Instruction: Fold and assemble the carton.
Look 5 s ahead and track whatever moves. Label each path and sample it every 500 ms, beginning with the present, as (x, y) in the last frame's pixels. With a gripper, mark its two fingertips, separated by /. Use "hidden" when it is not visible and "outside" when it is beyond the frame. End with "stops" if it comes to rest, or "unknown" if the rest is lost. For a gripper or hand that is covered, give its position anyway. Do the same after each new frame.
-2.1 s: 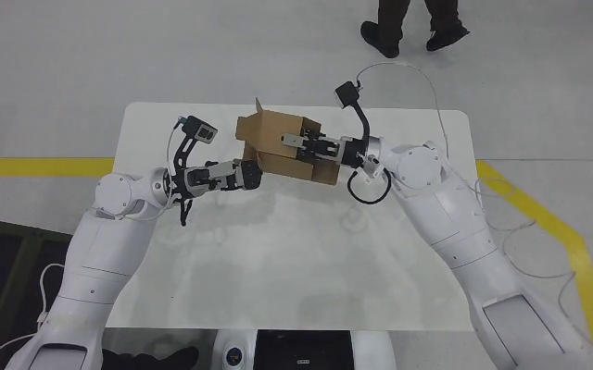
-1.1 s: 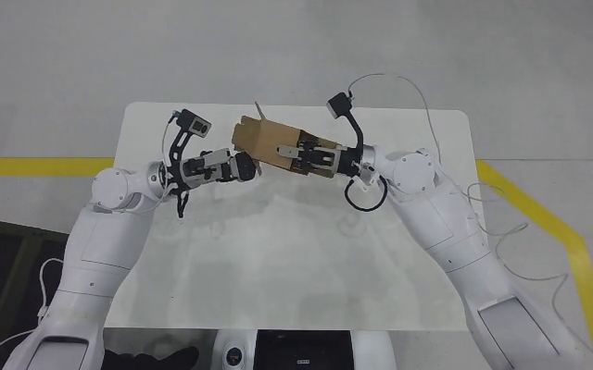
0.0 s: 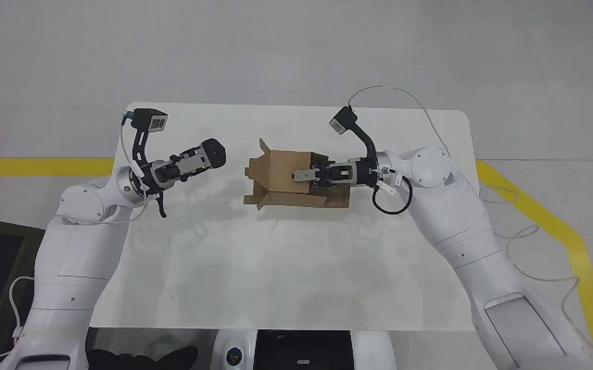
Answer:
brown cardboard carton: (295, 179) (295, 179) (295, 179) (295, 179) (295, 179) (294, 179) (293, 182) (295, 184) (295, 184) (288, 190) (284, 192)
robot's left gripper: (224, 150)/(202, 160) (225, 150)/(203, 160) (214, 149)/(216, 176) (209, 155)/(223, 205) (211, 153)/(228, 211) (210, 155)/(227, 212) (215, 160)/(232, 218) (237, 180)/(243, 242) (257, 185)/(257, 250) (262, 182)/(261, 249) (260, 177)/(259, 245)
robot's right gripper: (291, 176)/(291, 176) (291, 176)/(291, 176) (291, 176)/(291, 176) (291, 176)/(291, 176) (291, 176)/(291, 176) (291, 176)/(291, 176) (291, 178)/(291, 178) (294, 179)/(294, 179) (293, 180)/(293, 180) (284, 189)/(284, 189) (283, 197)/(283, 197)

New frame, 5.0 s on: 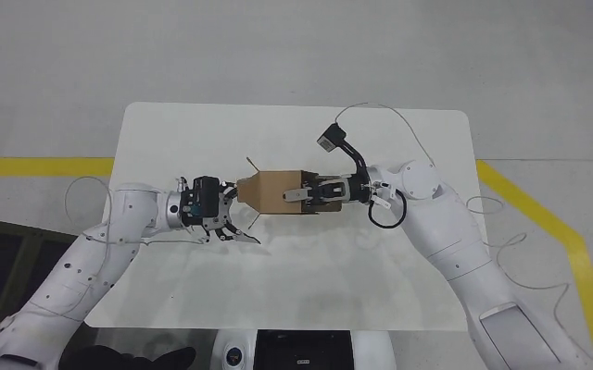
brown cardboard carton: (284, 192) (286, 191) (288, 190) (291, 188) (293, 184) (291, 187) (289, 187) (287, 188) (285, 191) (281, 197) (281, 198)
robot's left gripper: (260, 177)/(259, 245) (261, 177)/(260, 245) (259, 175)/(260, 242) (259, 177)/(261, 245) (258, 184)/(260, 251) (263, 186)/(262, 254) (264, 180)/(264, 249) (255, 175)/(257, 242) (242, 161)/(249, 221) (238, 148)/(249, 213) (248, 149)/(258, 213)
robot's right gripper: (283, 197)/(283, 197) (281, 199)/(281, 199) (284, 192)/(284, 192) (286, 186)/(286, 186) (292, 178)/(292, 178) (286, 187)/(286, 187) (284, 193)/(283, 193) (286, 191)/(286, 191) (284, 196)/(284, 196) (279, 202)/(279, 202) (278, 203)/(278, 203)

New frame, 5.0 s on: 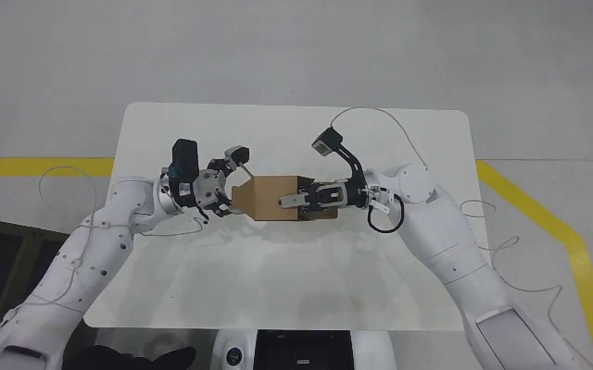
brown cardboard carton: (281, 198) (283, 196) (280, 216) (277, 227) (279, 219) (279, 218) (280, 214) (278, 218) (280, 215) (286, 205) (281, 209)
robot's left gripper: (248, 149)/(258, 213) (248, 148)/(258, 211) (216, 132)/(233, 190) (228, 138)/(244, 195) (233, 149)/(247, 208) (242, 156)/(253, 217) (239, 155)/(250, 218) (245, 151)/(256, 214) (246, 150)/(256, 213) (232, 153)/(244, 215) (245, 159)/(255, 222)
robot's right gripper: (278, 203)/(278, 203) (281, 200)/(281, 200) (283, 219)/(283, 219) (275, 236)/(275, 235) (279, 224)/(279, 224) (279, 221)/(279, 221) (280, 219)/(280, 219) (277, 225)/(277, 225) (278, 223)/(277, 223) (286, 208)/(286, 208) (279, 215)/(279, 215)

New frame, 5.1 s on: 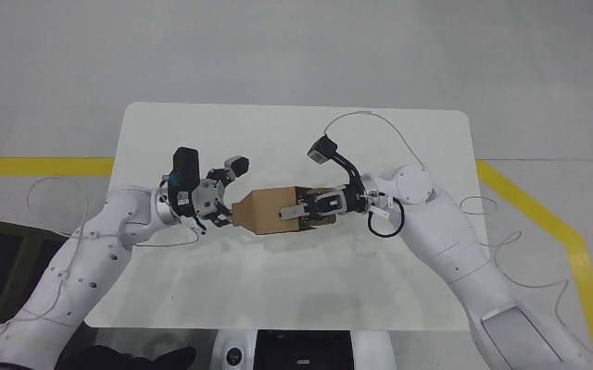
brown cardboard carton: (280, 210) (291, 194) (285, 201) (286, 200) (286, 199) (286, 202) (284, 206) (284, 207) (284, 208) (285, 206) (288, 206)
robot's left gripper: (247, 159)/(257, 223) (224, 147)/(238, 212) (221, 144)/(237, 210) (216, 140)/(234, 199) (215, 144)/(233, 203) (224, 148)/(241, 205) (231, 148)/(247, 205) (239, 150)/(253, 209) (246, 151)/(259, 212) (229, 145)/(246, 203) (231, 178)/(243, 234)
robot's right gripper: (279, 215)/(278, 215) (288, 199)/(288, 199) (281, 206)/(281, 206) (282, 204)/(282, 204) (283, 204)/(283, 204) (279, 208)/(279, 208) (277, 211)/(277, 211) (275, 214)/(274, 214) (274, 213)/(274, 213) stops

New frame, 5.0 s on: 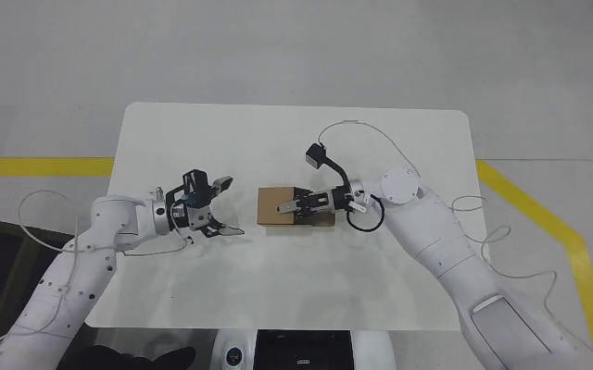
robot's left gripper: (231, 178)/(243, 234) (239, 185)/(247, 243) (250, 178)/(259, 235) (261, 177)/(267, 233) (269, 175)/(274, 231) stops
robot's right gripper: (277, 209)/(277, 210) (278, 208)/(280, 209) (284, 201)/(289, 206) (302, 205)/(307, 206) (310, 232)/(316, 231) (297, 229)/(304, 230) (286, 220)/(293, 221) (278, 216)/(285, 217) (290, 211)/(297, 212) (302, 196)/(310, 197) (290, 209)/(299, 208)

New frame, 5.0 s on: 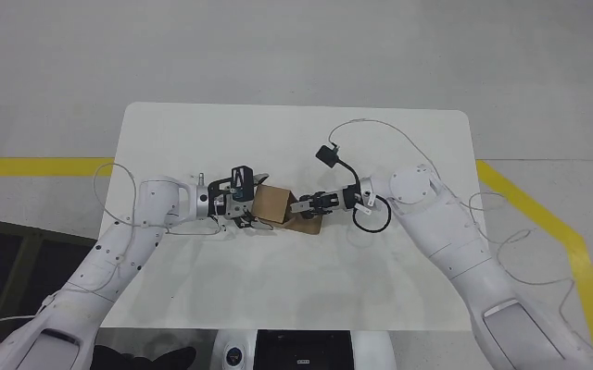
robot's right gripper: (290, 209)/(299, 208) (282, 208)/(290, 210) (279, 203)/(286, 206) (295, 201)/(302, 204) (292, 216)/(303, 219) (287, 205)/(290, 215) (283, 197)/(285, 210) (275, 193)/(278, 206) (272, 192)/(274, 208) (269, 191)/(272, 207) (283, 192)/(291, 201)

